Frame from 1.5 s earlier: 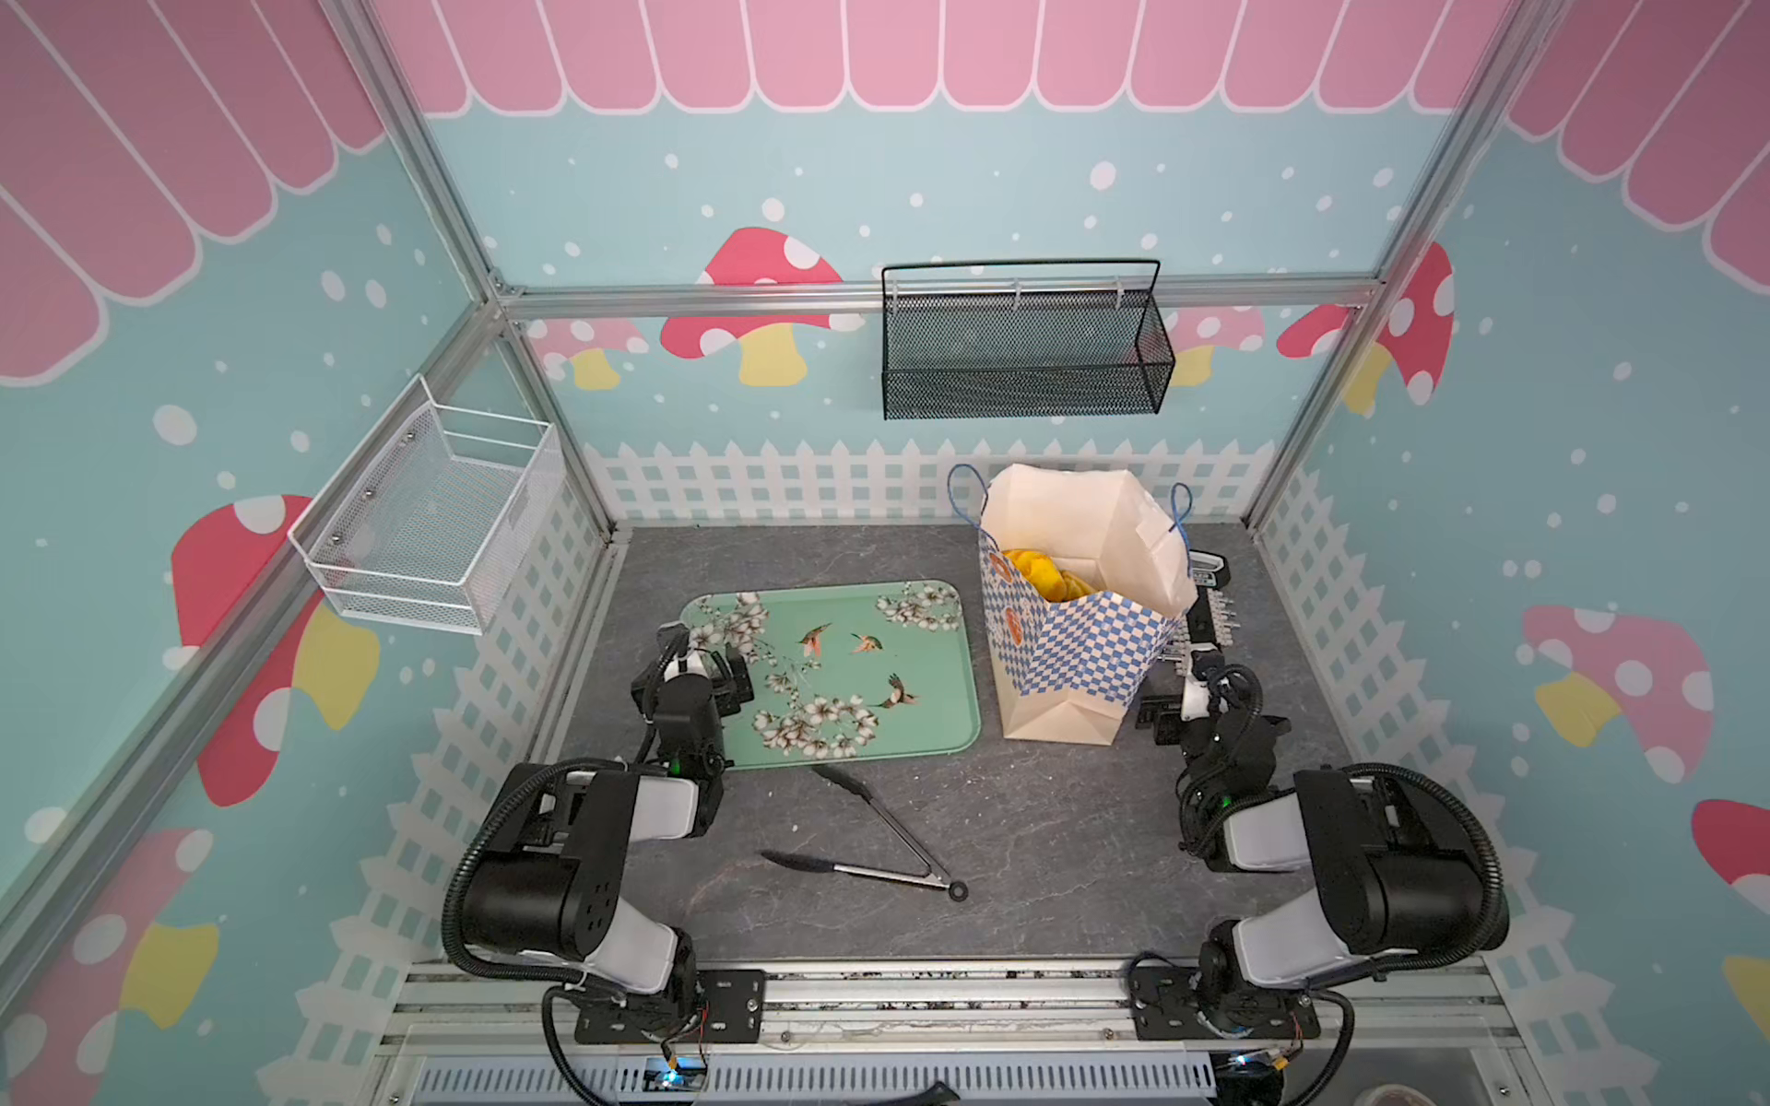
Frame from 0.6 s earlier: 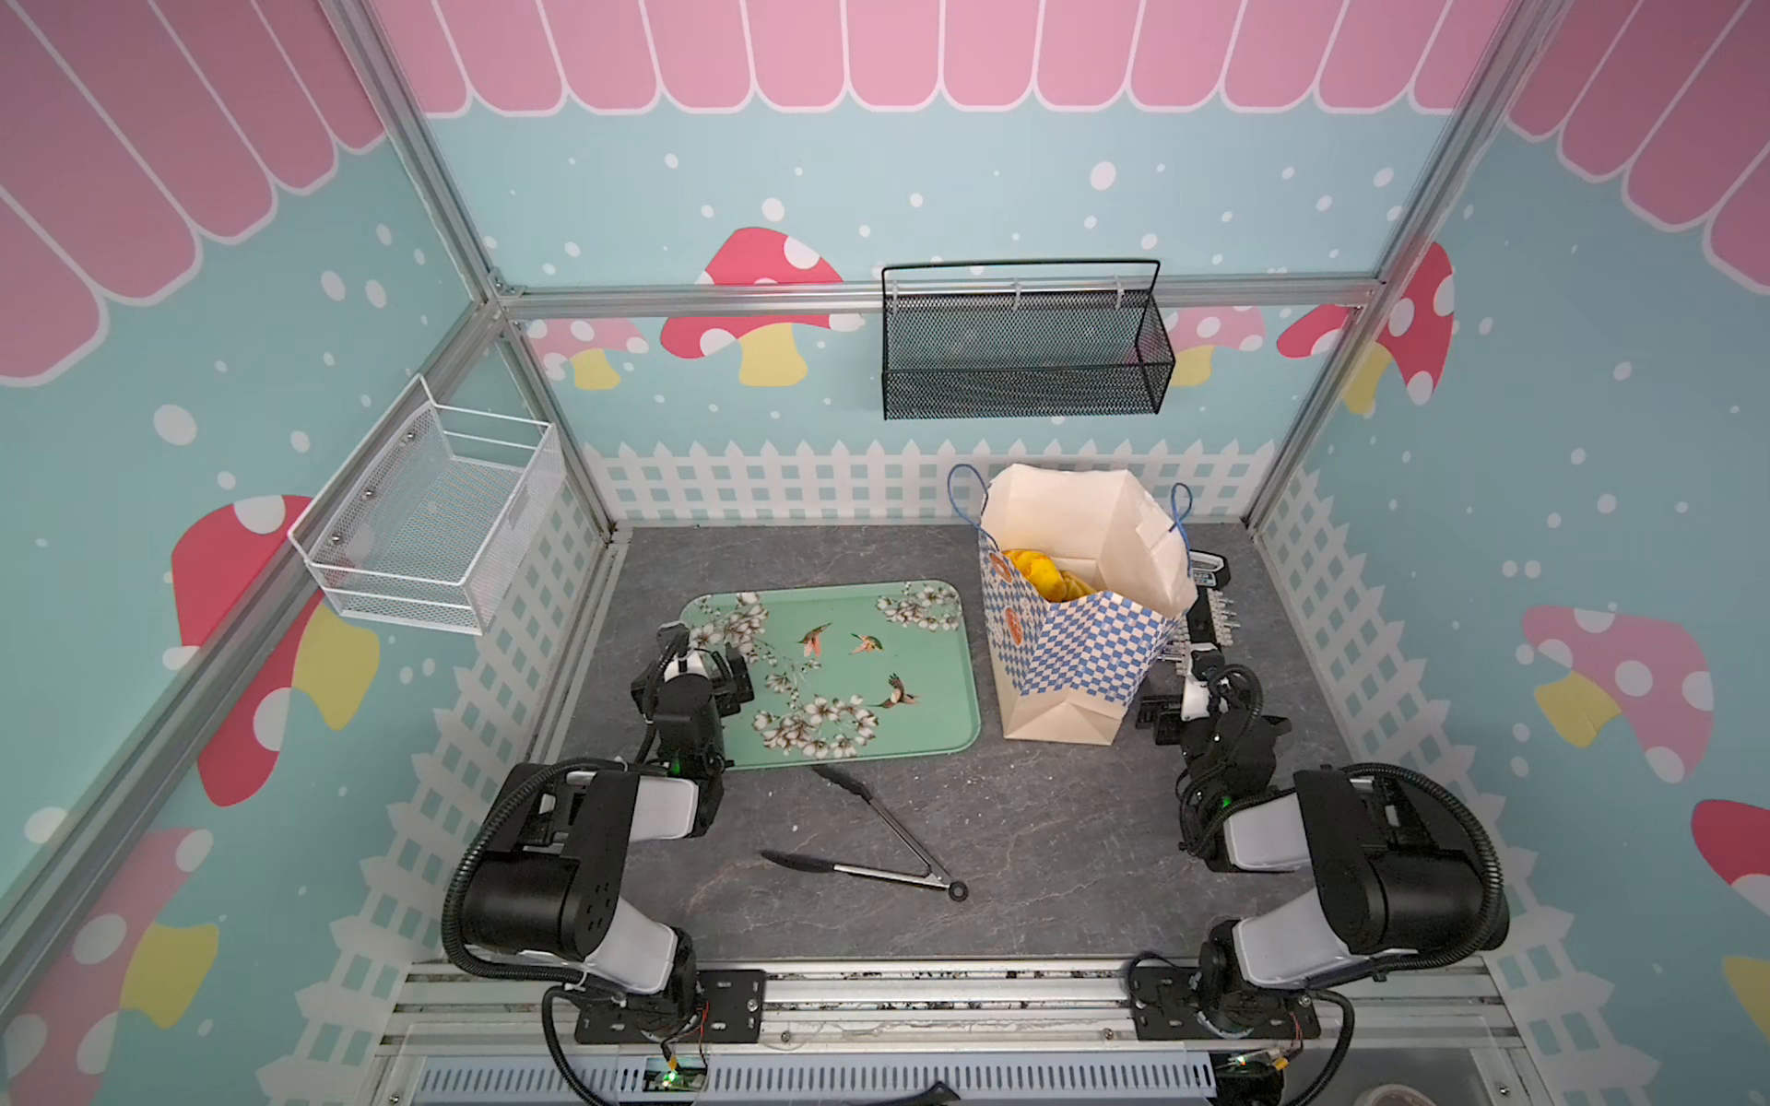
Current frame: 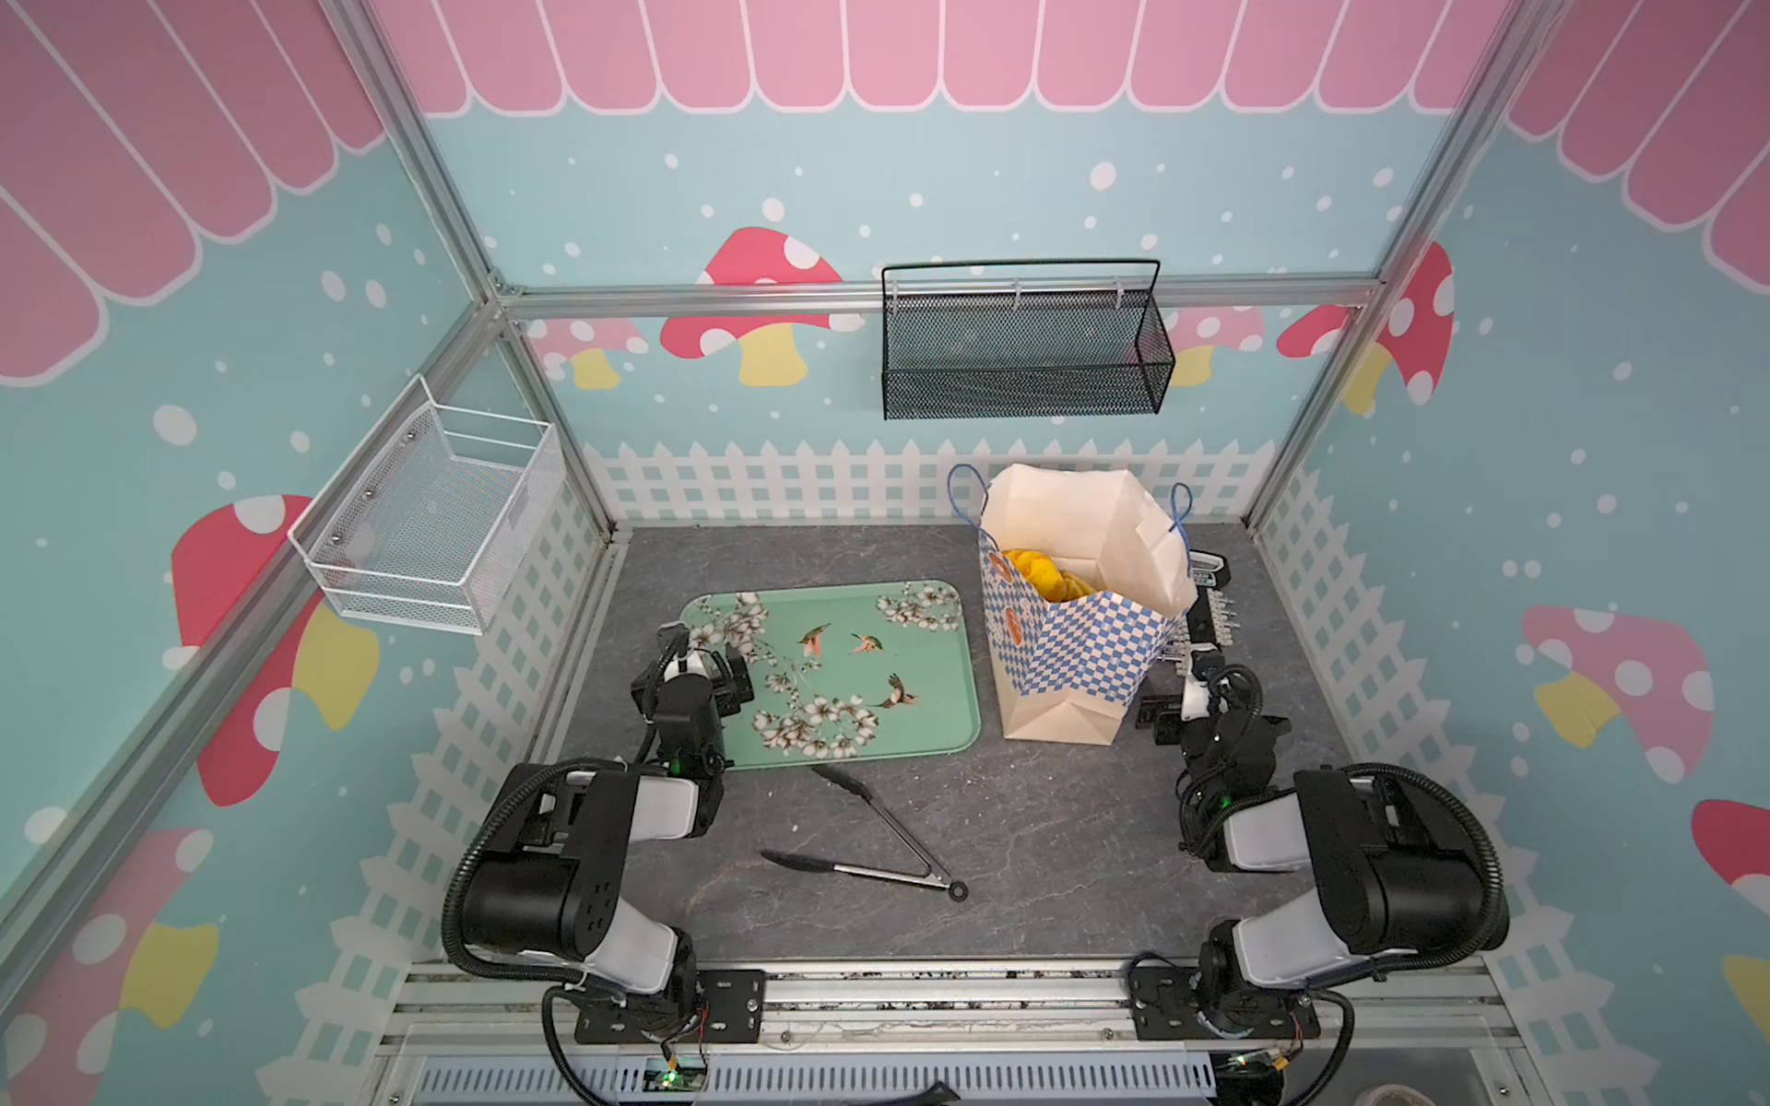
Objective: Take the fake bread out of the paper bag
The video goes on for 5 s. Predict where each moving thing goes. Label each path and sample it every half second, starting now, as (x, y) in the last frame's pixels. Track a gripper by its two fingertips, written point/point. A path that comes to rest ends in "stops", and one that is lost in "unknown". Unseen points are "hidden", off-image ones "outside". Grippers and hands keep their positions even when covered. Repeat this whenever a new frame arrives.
robot's left gripper: (660, 663)/(728, 647) (634, 654)/(705, 628) (676, 739)/(736, 690) (815, 767)/(886, 739) (864, 782)/(936, 756) (861, 846)/(919, 794) (869, 878)/(925, 822) (876, 883)/(929, 836) (891, 848)/(902, 838) (867, 826)/(879, 817) (839, 878)/(864, 846)
robot's right gripper: (1144, 671)/(1215, 667) (1155, 640)/(1229, 637) (1177, 620)/(1245, 626) (1186, 539)/(1267, 540) (1149, 553)/(1215, 555) (1158, 554)/(1191, 554) (1148, 552)/(1181, 552) (1145, 552)/(1176, 552) (1153, 552)/(1172, 552) stops

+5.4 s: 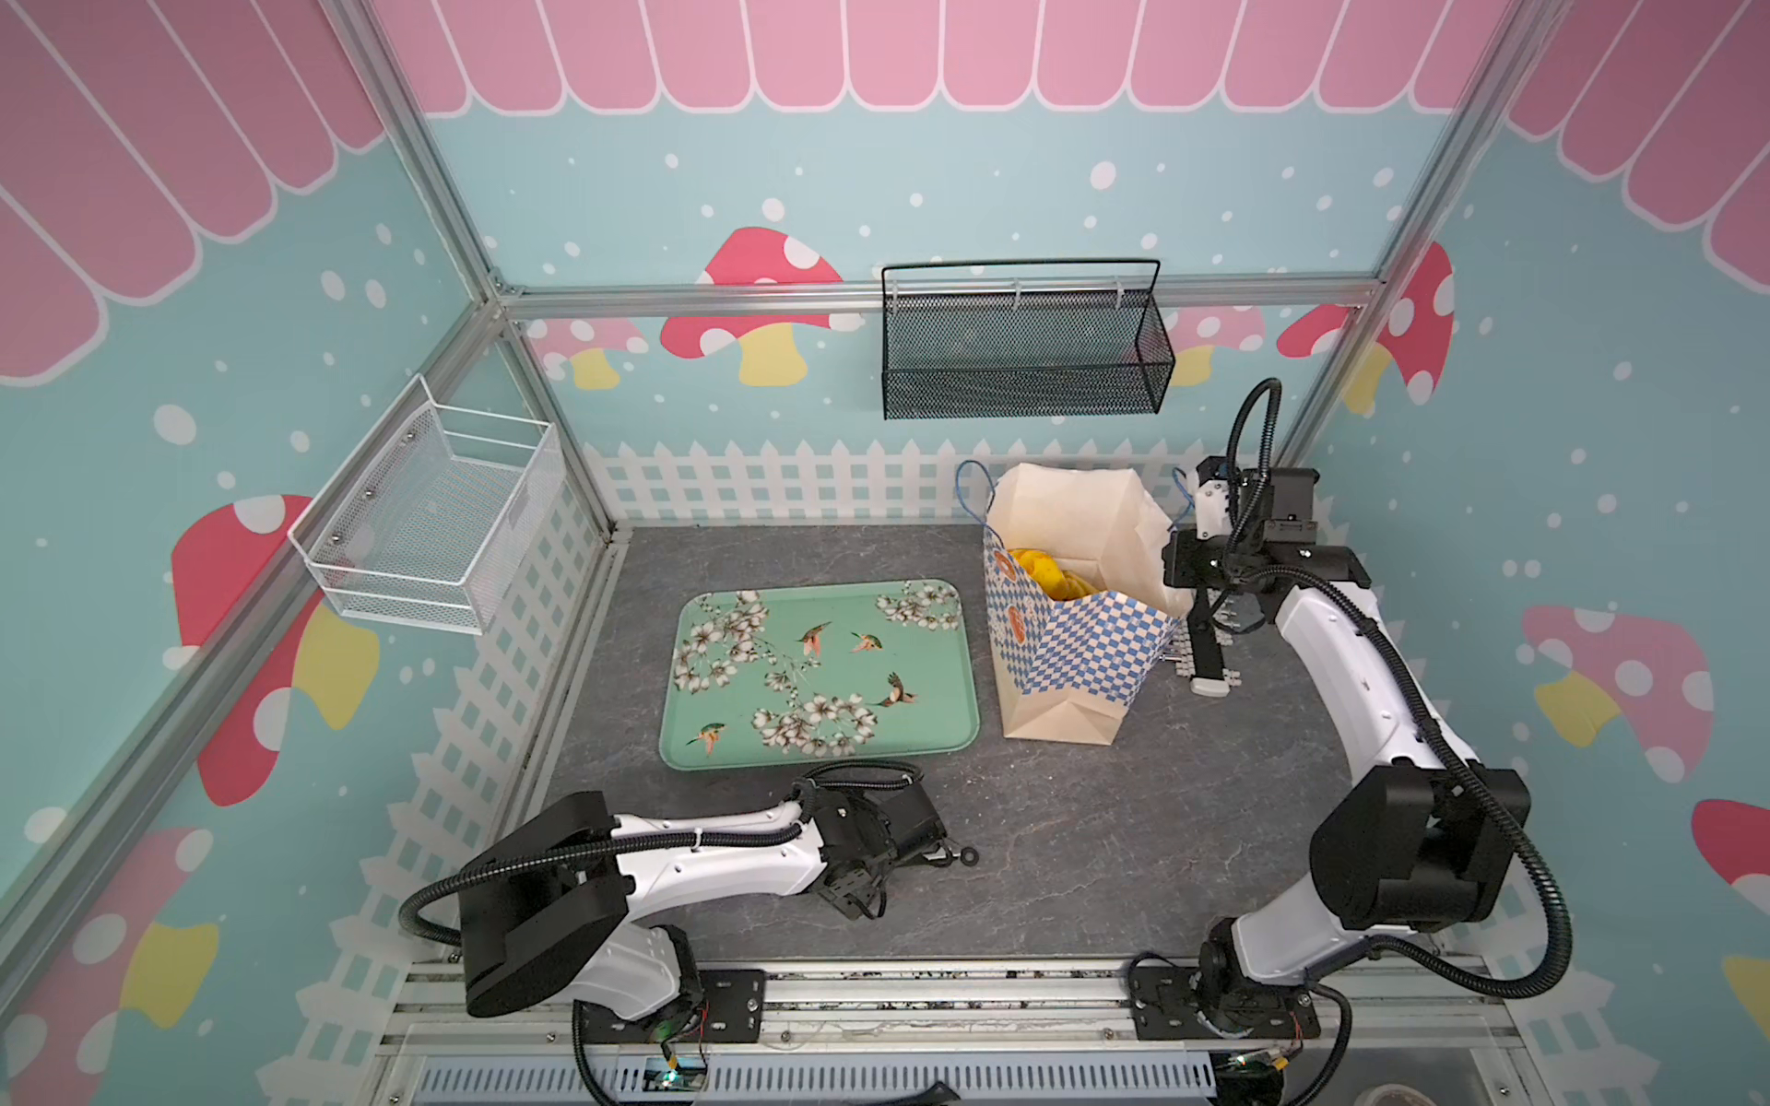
blue checkered paper bag: (1081, 603) (1081, 603) (1078, 604) (1078, 607) (1086, 611) (1083, 611) (1086, 610) (1112, 621) (1100, 641) (1085, 666) (1082, 690)
black-tipped metal tongs: (880, 835) (890, 852) (886, 809) (881, 776) (874, 782) (874, 782) (874, 782) (870, 778) (848, 753) (855, 711) (926, 738)
yellow croissant: (1040, 572) (1040, 572) (1037, 575) (1037, 579) (1048, 583) (1047, 583) (1049, 587) (1073, 604) (1059, 626) (1045, 648) (1045, 669)
striped bread roll: hidden hidden hidden hidden hidden hidden hidden (1060, 643) (1053, 666) (1045, 688) (1044, 706)
round bread bun: hidden hidden hidden hidden hidden hidden hidden (1116, 572) (1096, 586) (1077, 599) (1062, 609)
oval bread loaf: hidden hidden hidden hidden hidden hidden hidden (1087, 598) (1073, 617) (1057, 634) (1048, 648)
long ridged bread: (1073, 592) (1073, 592) (1079, 595) (1087, 598) (1098, 603) (1098, 603) (1109, 606) (1150, 623) (1133, 640) (1115, 657) (1109, 667)
small golden bread: hidden hidden hidden hidden hidden hidden hidden (1108, 681) (1105, 700) (1102, 714) (1110, 719)
robot's left gripper: (858, 883)/(880, 852) (866, 867)/(869, 862) (843, 826)/(846, 823) (849, 769)/(853, 769) (818, 760)/(870, 767) (822, 800)/(886, 824) (845, 785)/(909, 810) (855, 785)/(908, 805) (859, 786)/(872, 791) (834, 702)/(849, 709) (927, 728)/(936, 743)
robot's right gripper: (1166, 553)/(1170, 553) (1165, 552)/(1167, 552) (1166, 552)/(1167, 552) (1167, 562)/(1168, 562) (1169, 566)/(1170, 566) (1167, 567)/(1169, 566) (1182, 547)/(1184, 547) (1170, 530)/(1172, 530) (1150, 547)/(1152, 547) (1114, 584)/(1116, 583) (1108, 592)/(1110, 591)

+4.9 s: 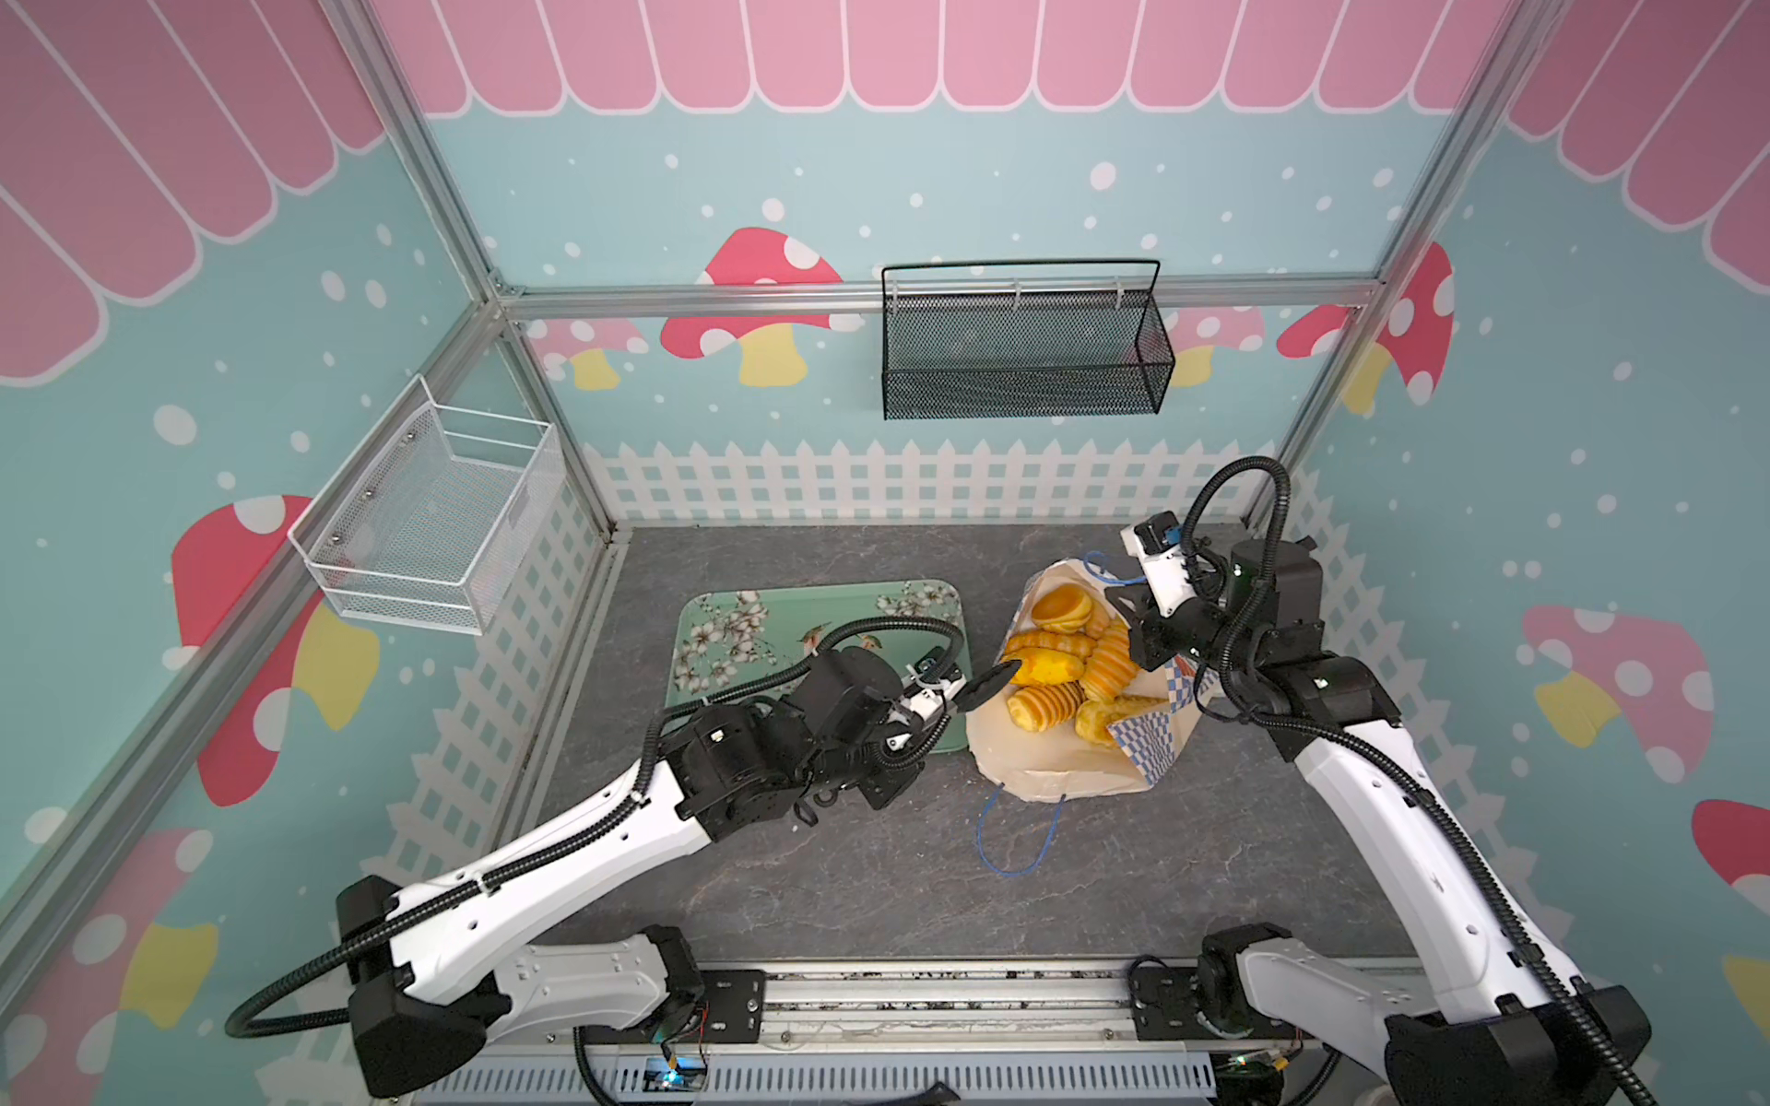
blue checkered paper bag: (1081, 688) (1087, 694) (1091, 702) (1099, 710) stops
black-tipped metal tongs: (913, 741) (982, 724) (1021, 717) (1050, 720) (1064, 733) (1074, 747) (1079, 759) (1081, 764) (1087, 759) stops
small golden bread: (1109, 719) (1112, 719) (1120, 725) (1131, 729) (1137, 730) (1142, 733) (1144, 737) (1141, 738) (1140, 738) hidden hidden
robot's left gripper: (917, 726)/(928, 739) (968, 706)/(978, 729) (998, 686)/(1013, 720) (1018, 708)/(1044, 734) (1043, 730)/(1074, 752) (1046, 733)/(1079, 752) (1053, 750)/(1084, 772) (1068, 756)/(1102, 779) (1066, 751)/(1100, 777) (1069, 746)/(1101, 772) (1068, 743)/(1083, 756)

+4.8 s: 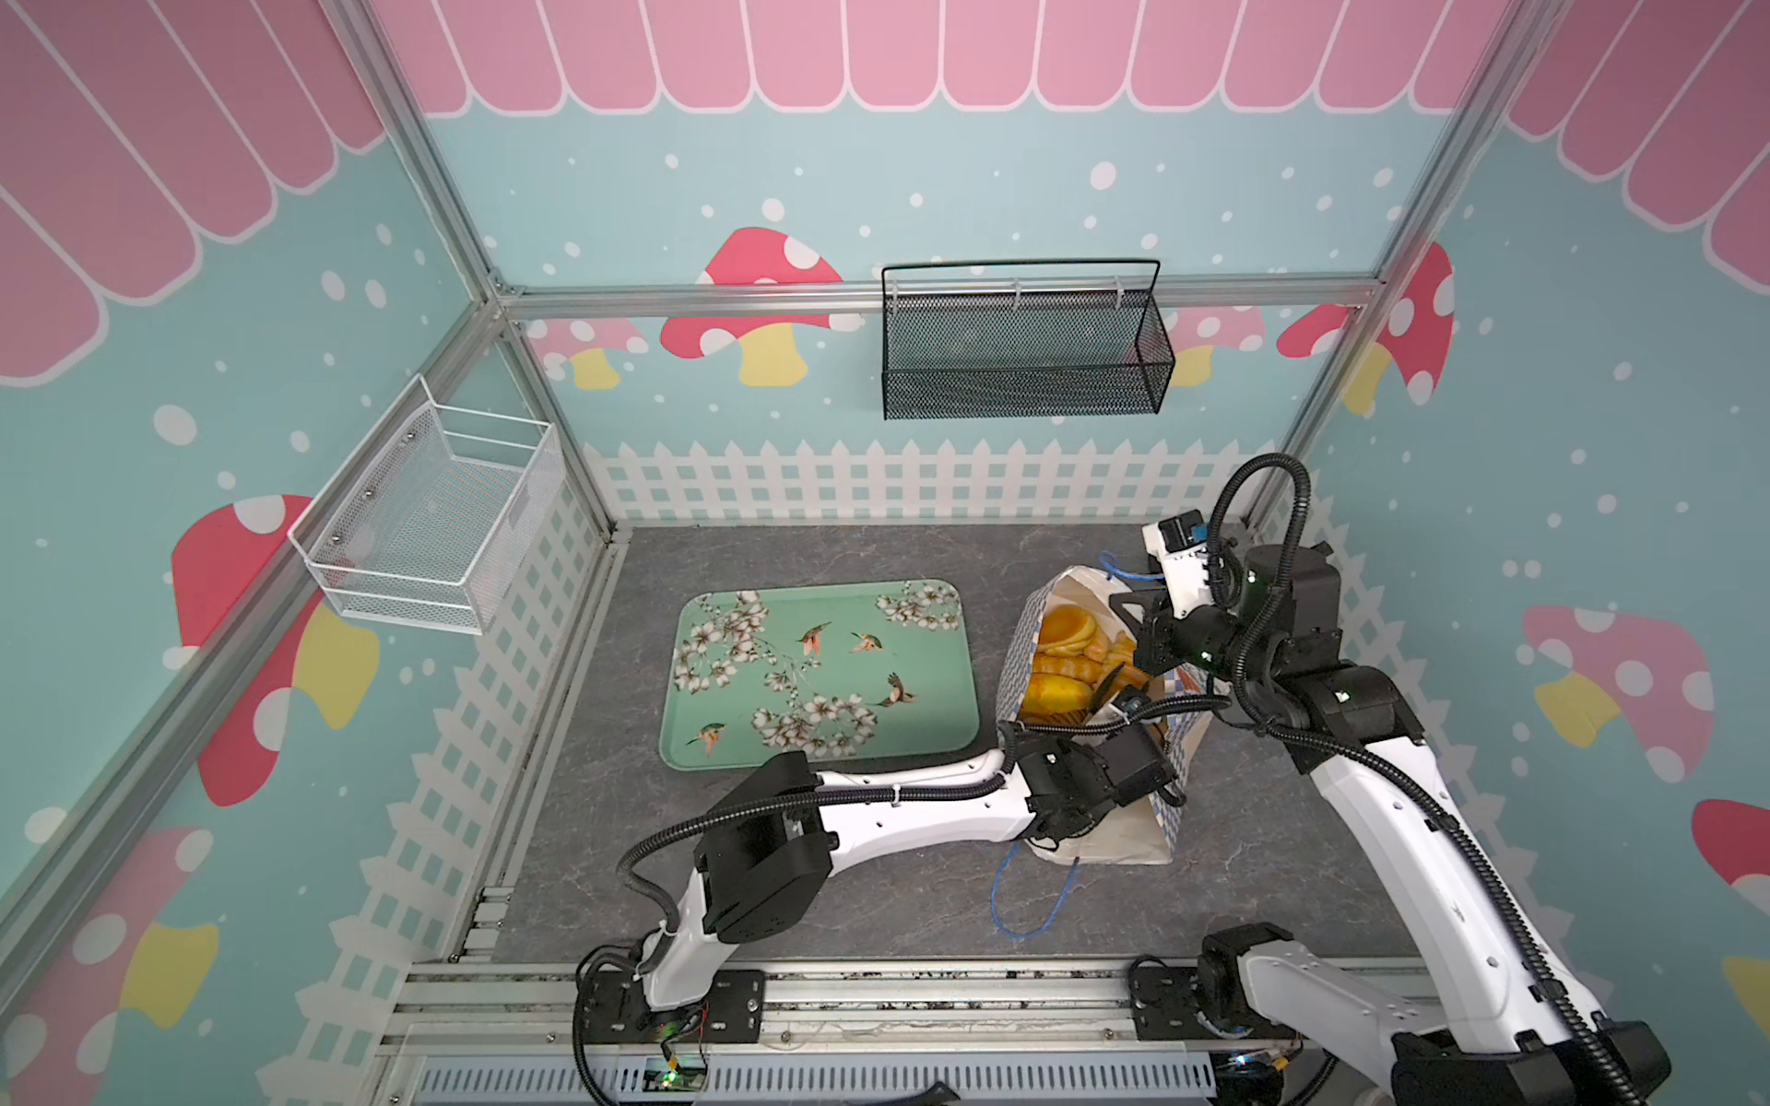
black-tipped metal tongs: (1098, 752) (1094, 747) (1091, 743) (1101, 735) (1107, 734) (1085, 740) (1064, 744) (1041, 741) (1022, 735) (1040, 722) (1043, 711)
striped bread roll: (1048, 727) hidden hidden hidden hidden hidden hidden hidden hidden (1084, 743) (1081, 737)
small golden bread: hidden hidden (1134, 763) hidden (1141, 764) (1136, 755) (1133, 744) (1129, 739) stops
robot's left gripper: (1068, 744)/(1090, 762) (1060, 732)/(1087, 754) (1058, 741)/(1090, 766) (1073, 738)/(1107, 763) (1088, 743)/(1108, 757) (1071, 746)/(1084, 756) (1042, 735)/(1065, 755) (1013, 729)/(1030, 765) (980, 705)/(994, 744) (983, 693)/(992, 731) (985, 691)/(991, 729)

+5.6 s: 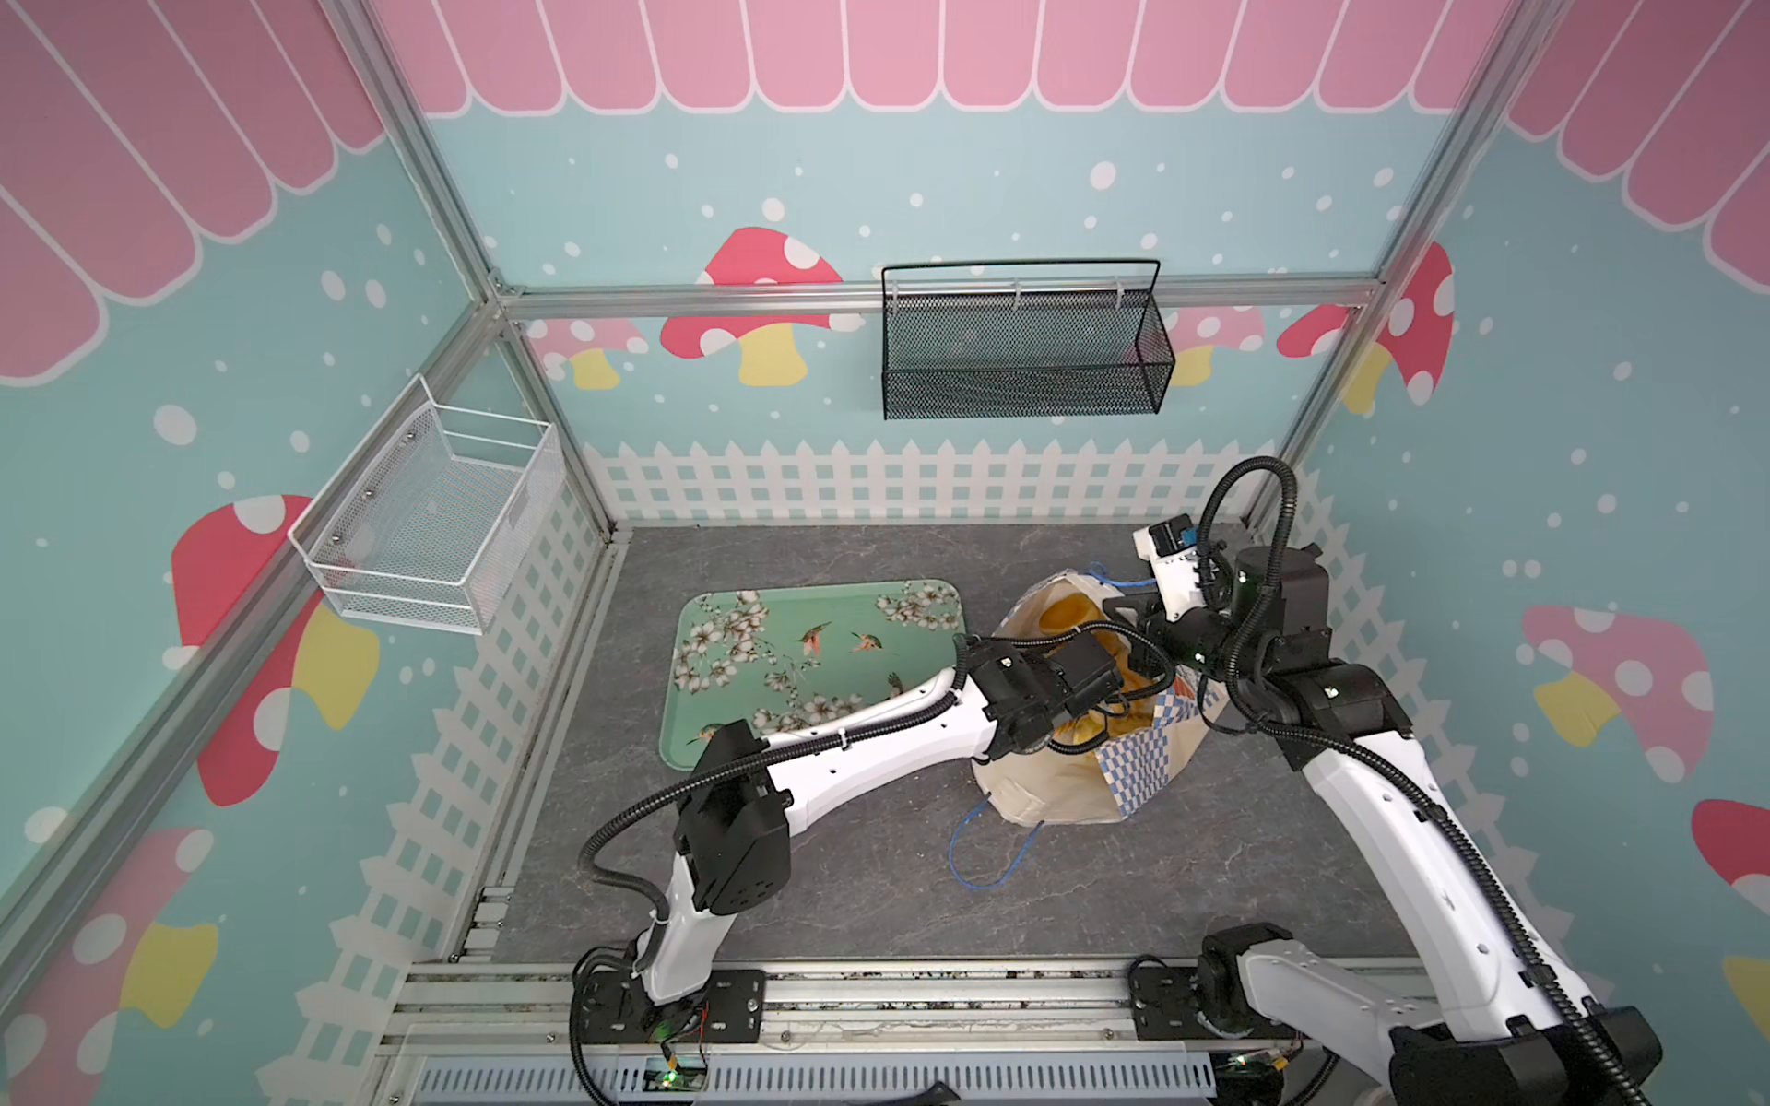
black-tipped metal tongs: (1045, 700) (1046, 700) (1040, 694) (1003, 680) (939, 666) (876, 653) (810, 629) (744, 603) (728, 614) (711, 625) (706, 633)
yellow croissant: hidden hidden hidden hidden hidden (965, 572) (883, 575) (780, 578) (755, 602) (730, 626) (722, 634)
robot's left gripper: (987, 669)/(993, 709) (989, 681)/(993, 720) (990, 689)/(993, 709) (983, 689)/(986, 706) (947, 687)/(953, 704) (873, 650)/(885, 667) (774, 614)/(789, 621) (730, 619)/(745, 621) (706, 639)/(720, 641) (685, 648)/(699, 649) (684, 652)/(705, 654)

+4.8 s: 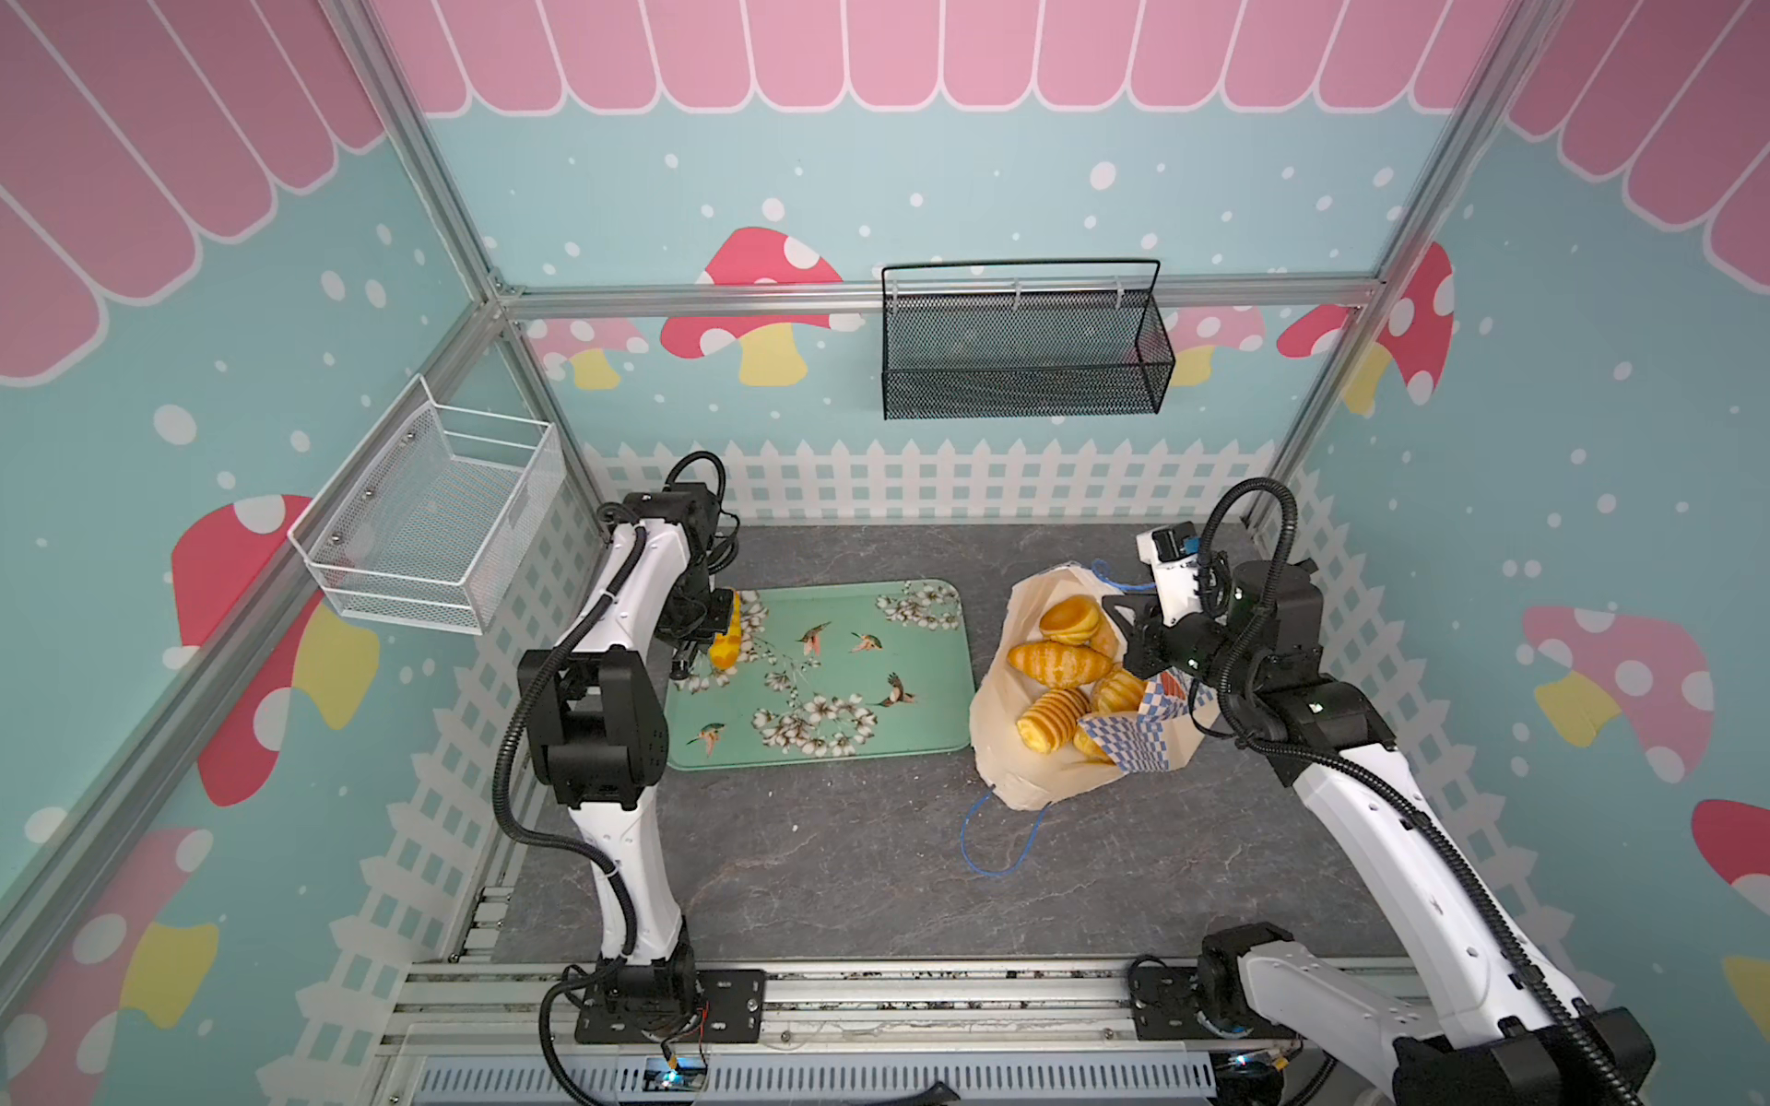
black-tipped metal tongs: (708, 628) (703, 641) (703, 639) (707, 622) (747, 606) (891, 661) (982, 766) (1032, 774) stops
robot's left gripper: (687, 648)/(702, 649) (680, 657)/(708, 660) (680, 651)/(709, 653) (680, 642)/(710, 644) (721, 620)/(746, 625) (883, 665)/(905, 691) (951, 737)/(969, 775) (985, 768)/(1007, 805) stops

